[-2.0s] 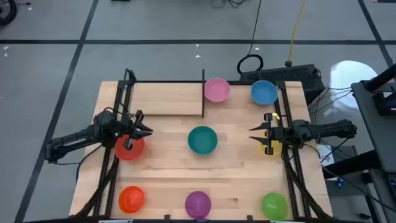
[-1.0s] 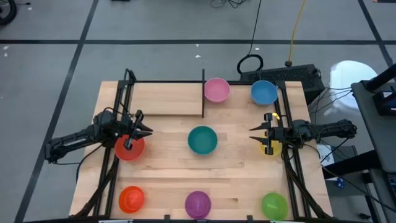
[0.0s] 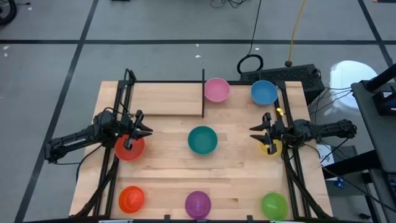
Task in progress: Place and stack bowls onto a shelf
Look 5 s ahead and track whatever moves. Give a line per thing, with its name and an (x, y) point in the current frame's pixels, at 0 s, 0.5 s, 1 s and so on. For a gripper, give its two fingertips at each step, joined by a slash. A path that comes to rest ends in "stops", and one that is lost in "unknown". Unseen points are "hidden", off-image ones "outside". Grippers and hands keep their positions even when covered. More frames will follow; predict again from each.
robot's right gripper: (250, 136)/(249, 130) (257, 123)/(257, 117) (264, 107)/(266, 102) (271, 99)/(274, 94) (266, 131)/(266, 125) (260, 149)/(262, 146) (252, 150)/(255, 148) (250, 150)/(252, 148) (251, 148)/(253, 143) (256, 147)/(259, 145) (259, 147)/(261, 145)

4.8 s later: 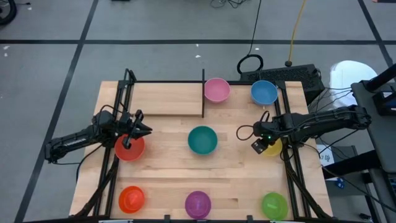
yellow bowl: (270, 145) (270, 145) (270, 145) (269, 143) (258, 115) (235, 85) (202, 75) (188, 84) (186, 90) (186, 92) (189, 93)
robot's left gripper: (152, 131)/(151, 134) (152, 131)/(151, 134) (152, 131)/(151, 134) (152, 131)/(151, 134) (148, 128)/(147, 130) (147, 123)/(146, 126) (134, 117)/(134, 119) (128, 116)/(127, 119) stops
robot's right gripper: (258, 147)/(261, 145) (258, 148)/(261, 145) (258, 152)/(260, 150) (257, 148)/(257, 148) (254, 126)/(254, 126) (230, 93)/(230, 93) (197, 85)/(197, 85) (185, 97)/(185, 97) (180, 100)/(180, 100) (183, 103)/(183, 103) (186, 102)/(186, 102)

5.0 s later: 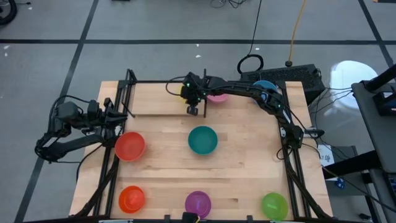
yellow bowl: (189, 93) (188, 93) (187, 93) (186, 93) (186, 93) (186, 93) (186, 93) (183, 93) (181, 93) stops
robot's left gripper: (128, 116)/(128, 119) (128, 116)/(128, 119) (128, 116)/(128, 119) (128, 117)/(128, 120) (128, 117)/(128, 120) (128, 117)/(128, 120) (128, 117)/(128, 120) (128, 117)/(127, 120) (125, 116)/(124, 119) (141, 123)/(141, 123) (143, 134)/(144, 134)
robot's right gripper: (186, 102)/(186, 102) (185, 101)/(185, 101) (183, 101)/(183, 99) (175, 95)/(175, 92) (201, 85)/(201, 85) (212, 87)/(212, 87) (204, 92)/(204, 92) (202, 92)/(202, 92) (221, 80)/(221, 80) (241, 80)/(241, 80) (253, 84)/(253, 84)

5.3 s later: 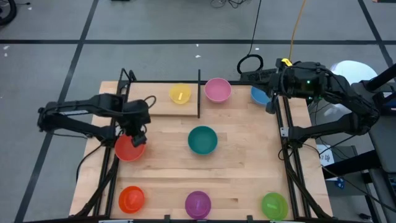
red bowl: (130, 146) (130, 146) (130, 146) (130, 146) (131, 147) (132, 147) (135, 120) (142, 94) (141, 92) (141, 90) (139, 97)
robot's left gripper: (144, 142)/(145, 144) (144, 142)/(146, 146) (139, 144)/(143, 147) (142, 150)/(146, 153) (139, 153)/(142, 155) (144, 156)/(144, 156) (149, 126)/(149, 126) (153, 103)/(153, 104) (152, 101)/(152, 101) (150, 100)/(151, 100) (148, 107)/(148, 107)

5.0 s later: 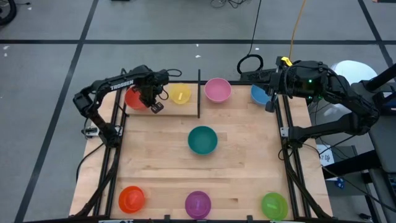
robot's left gripper: (148, 107)/(148, 107) (150, 105)/(151, 107) (147, 103)/(148, 105) (157, 88)/(159, 90) (150, 90)/(152, 92) (149, 98)/(151, 100) (150, 101)/(152, 103) (161, 121)/(162, 124) (187, 145)/(186, 148) (194, 150)/(192, 152) (196, 154)/(194, 157)
robot's right gripper: (252, 82)/(252, 82) (252, 82)/(252, 82) (252, 82)/(252, 82) (248, 90)/(248, 90) (232, 115)/(232, 115) (222, 133)/(221, 130) (215, 145)/(214, 143) (214, 147)/(213, 144) (224, 131)/(223, 128) (237, 121)/(237, 117) (243, 118)/(243, 114)

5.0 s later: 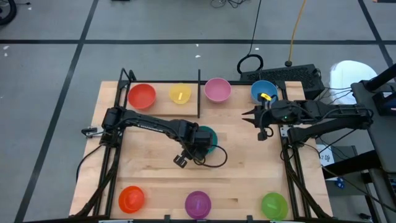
teal bowl: (202, 140) (202, 140) (202, 139) (192, 132) (172, 106) (152, 80) (143, 75) (142, 83) (141, 91) (141, 94) (141, 95)
robot's left gripper: (196, 154)/(194, 157) (198, 154)/(196, 156) (199, 152)/(198, 155) (186, 145)/(186, 145) (186, 120)/(186, 120) (167, 84)/(167, 85) (148, 89)/(148, 89) (148, 96)/(148, 96) (152, 101)/(153, 101) (150, 101)/(152, 103) (149, 98)/(152, 100)

